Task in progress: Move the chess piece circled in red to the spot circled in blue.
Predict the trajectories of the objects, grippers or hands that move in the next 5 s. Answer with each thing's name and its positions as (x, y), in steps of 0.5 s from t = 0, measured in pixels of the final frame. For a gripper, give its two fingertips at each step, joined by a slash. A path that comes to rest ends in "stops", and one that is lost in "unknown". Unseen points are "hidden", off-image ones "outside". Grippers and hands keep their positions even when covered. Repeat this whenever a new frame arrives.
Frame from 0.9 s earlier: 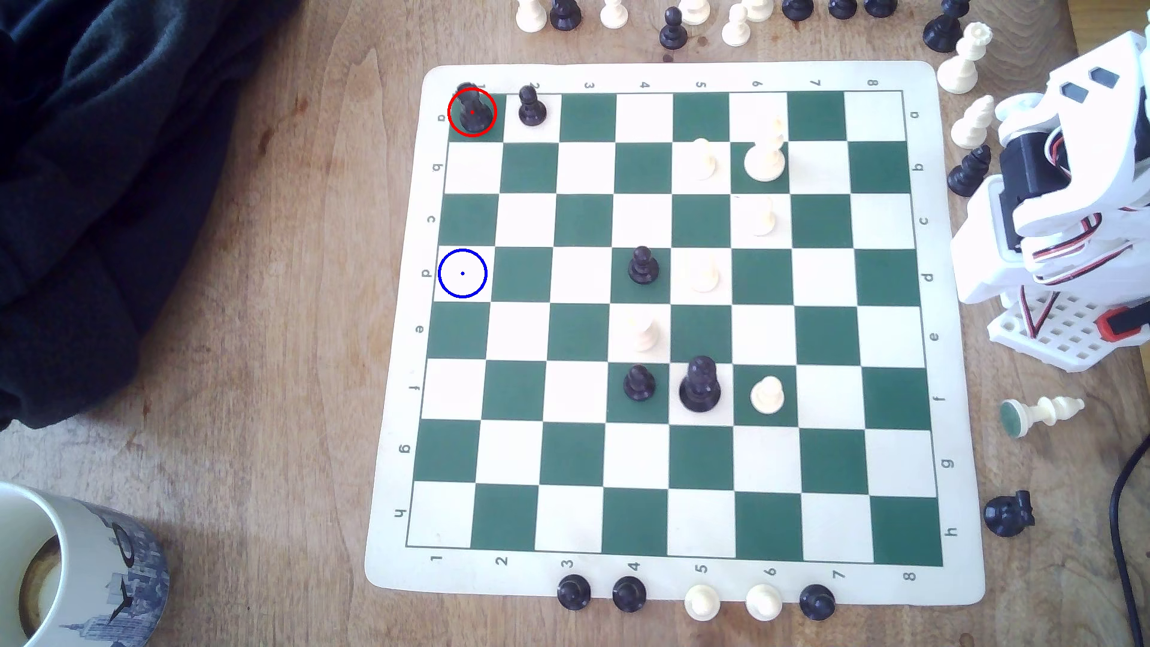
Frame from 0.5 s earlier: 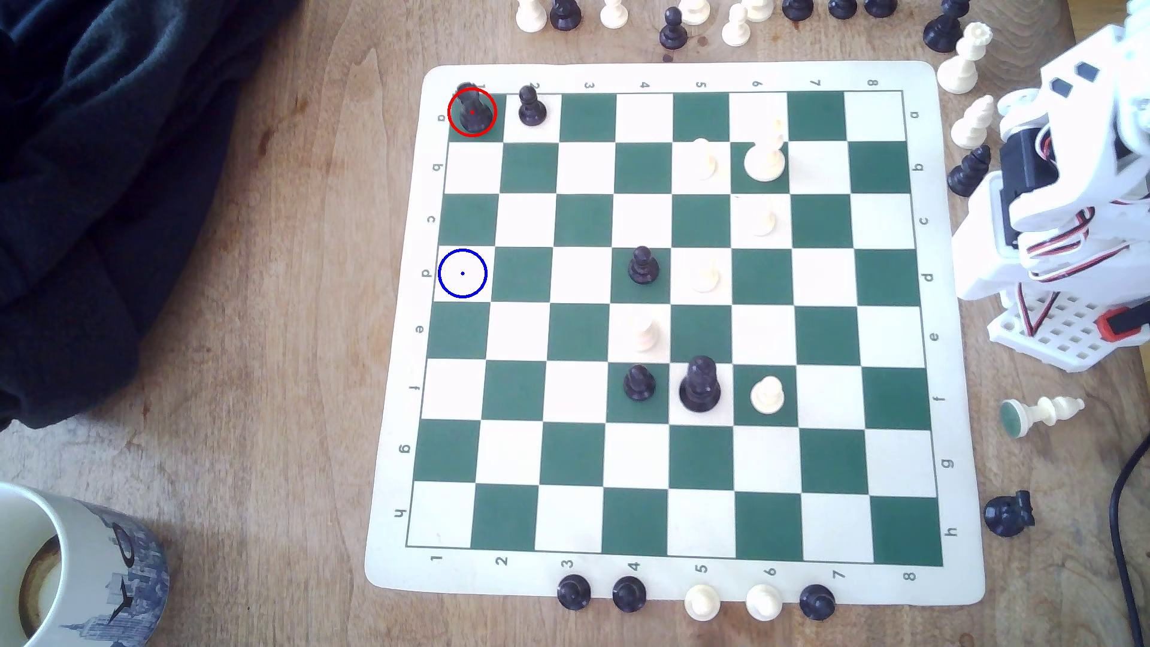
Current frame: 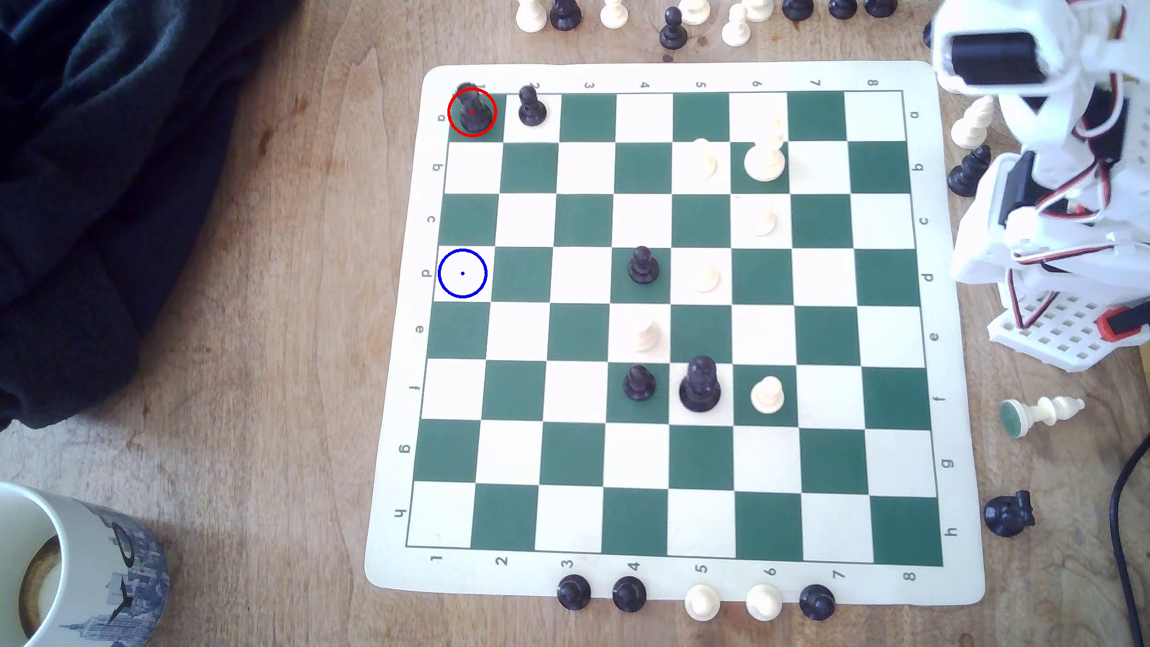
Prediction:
gripper: outside outside (568, 18)/(571, 7) (502, 29)/(510, 11) (478, 40)/(492, 10) (458, 67)/(472, 37) (454, 85)/(468, 52) (454, 98)/(469, 64) (451, 103)/(464, 74) (451, 104)/(458, 87) (451, 104)/(457, 90)

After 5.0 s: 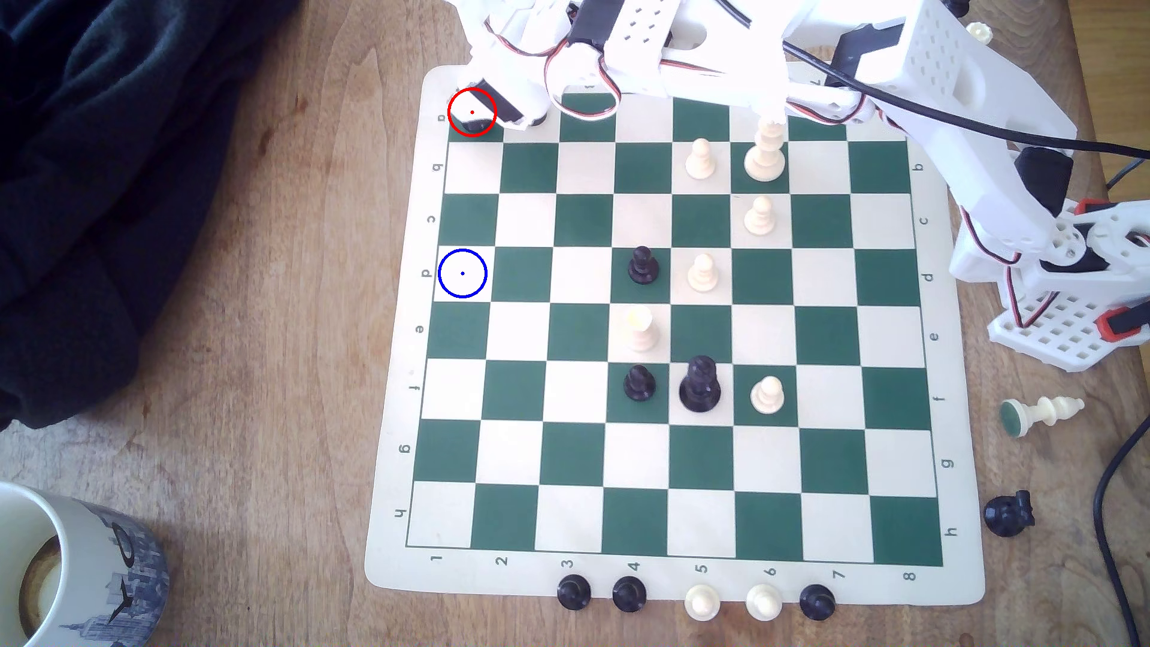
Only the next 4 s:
black chess rook: (473, 108) (473, 108) hidden hidden (460, 244) (465, 263) stops
gripper: (451, 104)/(457, 90) (452, 104)/(457, 92) (426, 85)/(431, 72) (446, 197)/(448, 183) (437, 248)/(438, 234) (438, 261)/(439, 247) (440, 278)/(442, 264) (442, 276)/(444, 262) (438, 270)/(442, 236)

